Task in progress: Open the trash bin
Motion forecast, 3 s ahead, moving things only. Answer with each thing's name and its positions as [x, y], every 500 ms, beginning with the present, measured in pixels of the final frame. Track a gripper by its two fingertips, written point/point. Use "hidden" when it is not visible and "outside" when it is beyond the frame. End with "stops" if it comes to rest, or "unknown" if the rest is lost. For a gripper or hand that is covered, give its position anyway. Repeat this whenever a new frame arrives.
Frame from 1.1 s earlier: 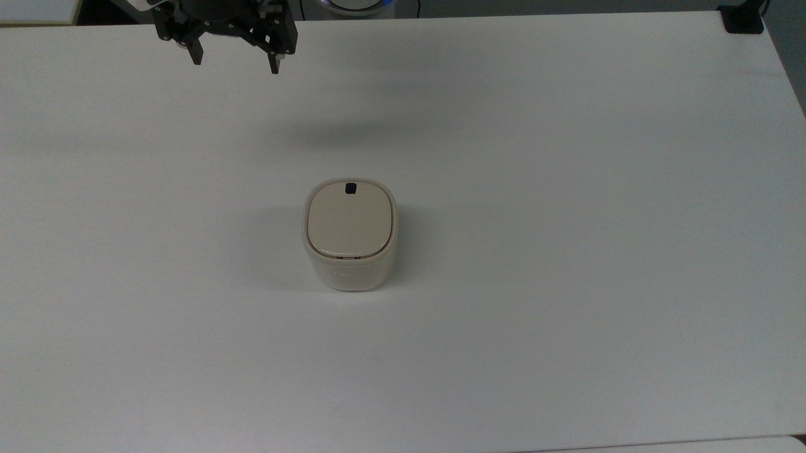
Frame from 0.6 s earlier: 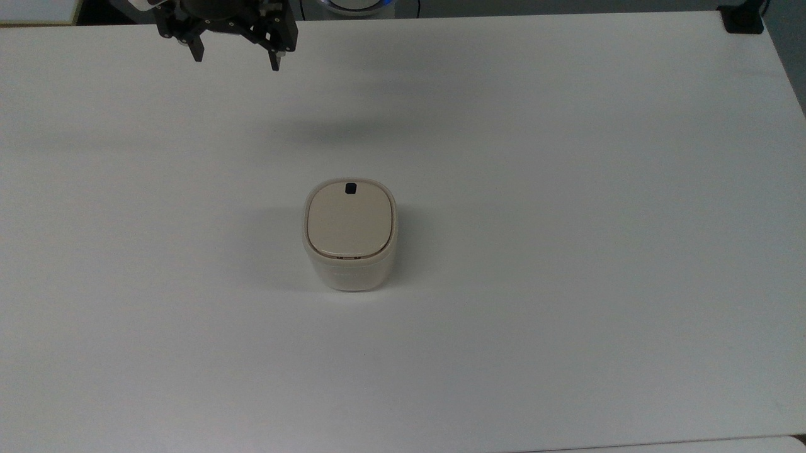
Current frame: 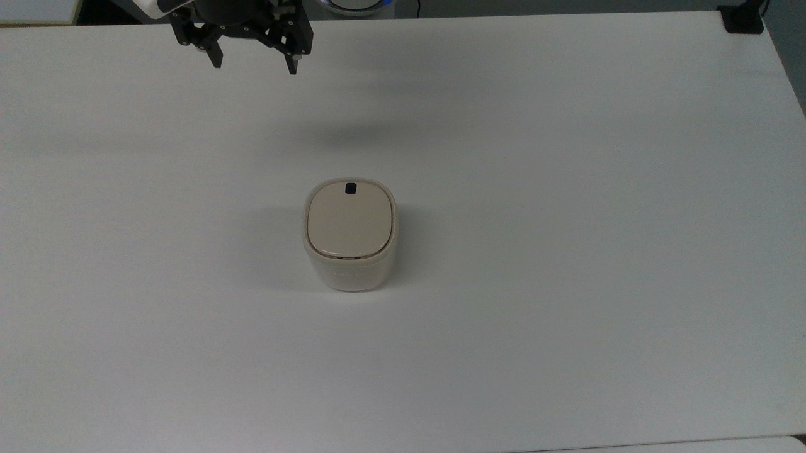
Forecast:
gripper: [223, 64]/[291, 70] [229, 75]/[293, 81] [288, 130]/[308, 131] [328, 197]/[329, 197] [360, 216]/[360, 216] [356, 204]/[363, 204] [271, 106]/[319, 110]

